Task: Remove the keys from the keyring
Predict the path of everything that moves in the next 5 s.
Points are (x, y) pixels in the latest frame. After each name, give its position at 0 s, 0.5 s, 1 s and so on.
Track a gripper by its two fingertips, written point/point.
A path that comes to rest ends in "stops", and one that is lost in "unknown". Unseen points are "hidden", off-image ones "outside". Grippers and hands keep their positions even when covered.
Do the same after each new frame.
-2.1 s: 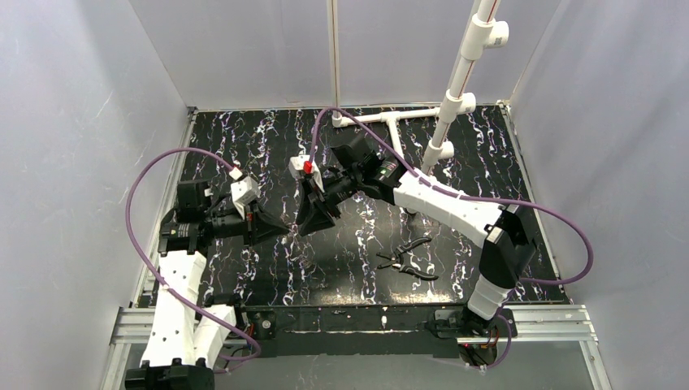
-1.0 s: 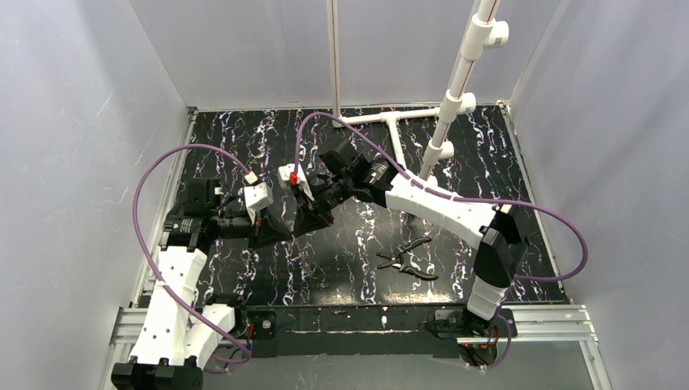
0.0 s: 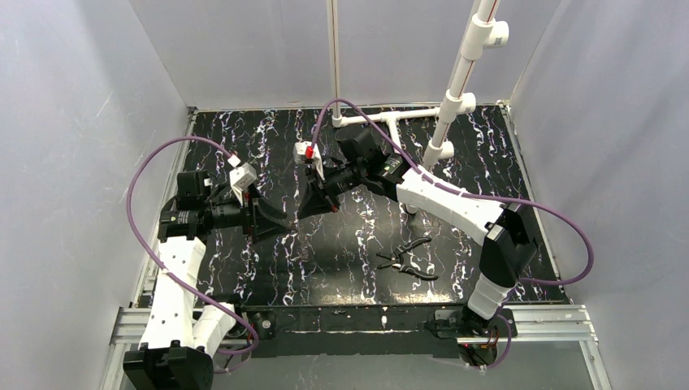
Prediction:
keyring with chain of metal rings: (300, 241) (300, 241) (299, 240) (300, 239) (302, 236) (300, 230) (296, 229) (295, 227) (294, 227) (297, 234) (297, 243)
small metal key: (295, 223) (294, 224) (293, 224) (293, 224) (291, 221) (289, 216) (288, 207) (287, 201) (286, 201) (290, 213) (292, 223)
left gripper: (287, 215)/(291, 229) (290, 221)/(291, 229) (292, 226)/(292, 228) (293, 227)/(293, 229) (289, 223)/(289, 229) (283, 214)/(284, 224) (283, 204)/(283, 209) (289, 205)/(289, 208) (287, 206)/(287, 209) (289, 216)/(289, 218) (292, 223)/(292, 226)
right gripper: (296, 217)/(298, 219) (294, 216)/(297, 218) (293, 215)/(295, 218) (291, 215)/(293, 218) (289, 213)/(291, 215) (291, 208)/(294, 211) (290, 206)/(292, 208) (289, 204)/(291, 206) (290, 203)/(292, 207) (294, 208)/(296, 217) (294, 217)/(298, 227)

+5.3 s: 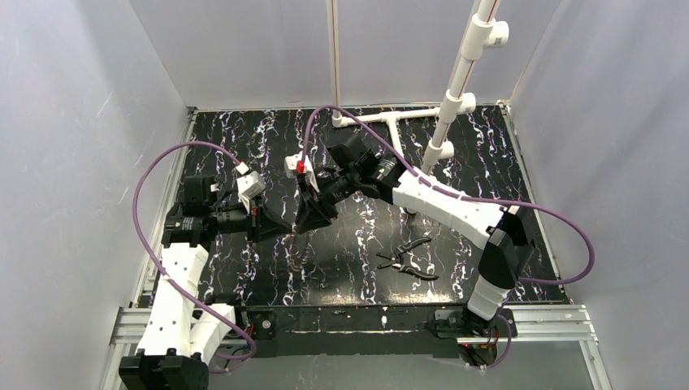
keyring with chain of metal rings: (297, 250) (302, 252) (296, 246) (299, 240) (294, 233) (297, 232) (297, 230) (295, 231) (296, 234) (300, 233) (304, 227)
small metal key: (294, 229) (295, 231) (295, 227) (295, 221) (288, 212) (286, 210) (286, 211) (288, 211) (288, 214) (291, 214) (294, 213)
left gripper: (293, 228)/(293, 231) (295, 229)/(295, 232) (293, 224)/(293, 229) (288, 212)/(290, 221) (286, 206)/(287, 214) (285, 205)/(286, 211) (285, 211)/(285, 213) (286, 211)/(286, 214) (287, 215)/(287, 217) (291, 215)/(291, 217) (294, 213)/(294, 217)
right gripper: (295, 224)/(297, 234) (295, 229)/(296, 233) (295, 225)/(297, 227) (296, 216)/(298, 218) (288, 209)/(291, 211) stops

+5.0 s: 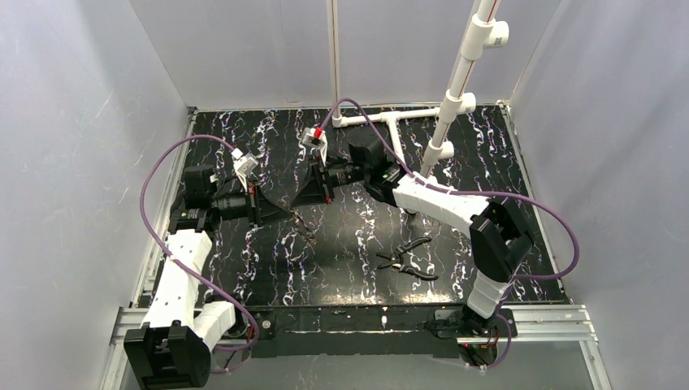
keyring with chain of metal rings: (304, 226) (297, 217) (296, 212) (302, 203) (293, 200) (297, 202) (299, 203) (301, 204) (302, 217) (300, 231) (308, 244)
small metal key: (294, 213) (291, 200) (288, 191) (294, 185) (295, 179) (295, 178) (296, 179) (298, 183) (298, 195) (294, 208) (299, 222)
left gripper: (294, 213)/(294, 217) (288, 203)/(288, 206) (286, 190)/(286, 192) (284, 178)/(284, 181) (293, 176)/(293, 178) (294, 176)/(294, 179) (296, 178)/(296, 181) (297, 183)/(297, 185) (297, 194)/(297, 196) (292, 208)/(292, 210) (297, 222)/(297, 224)
right gripper: (290, 205)/(292, 207) (290, 192)/(292, 194) (287, 184)/(288, 186) (296, 176)/(297, 178) (296, 172)/(297, 175) (295, 173)/(296, 176) (295, 174)/(296, 178) (296, 176)/(298, 181) (305, 173)/(306, 185) (315, 187)/(315, 201) (305, 202)/(309, 216)

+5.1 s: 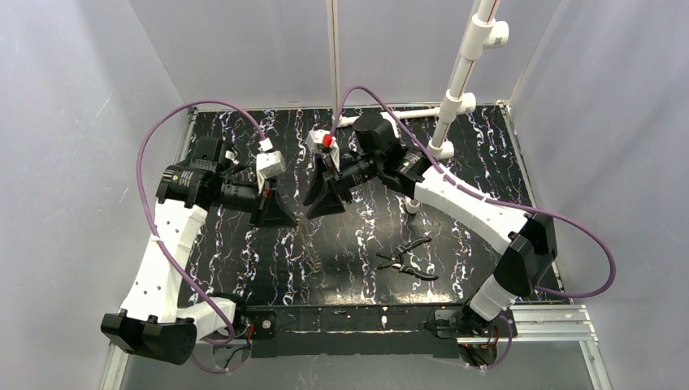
keyring with chain of metal rings: (309, 246) (308, 238) (307, 230) (307, 223) (307, 218) (306, 214) (305, 211) (313, 207) (324, 220) (326, 227) (326, 228)
small metal key: (299, 223) (300, 216) (302, 209) (302, 203) (302, 200) (301, 197) (299, 195) (288, 199) (264, 208) (251, 219) (249, 228)
left gripper: (297, 223)/(297, 225) (296, 215)/(297, 218) (295, 206)/(297, 212) (296, 200)/(298, 206) (299, 196)/(299, 201) (299, 194)/(299, 198) (296, 195)/(296, 201) (285, 196)/(285, 200) (261, 204)/(260, 206) (248, 215)/(245, 218) (244, 223)/(240, 226)
right gripper: (304, 204)/(308, 218) (304, 205)/(308, 214) (307, 202)/(308, 207) (307, 199)/(308, 201) (306, 195)/(307, 197) (303, 191)/(304, 193) (300, 184)/(301, 186) (310, 189)/(311, 191) (321, 200)/(322, 202) (323, 204)/(324, 206) (323, 206)/(324, 208)

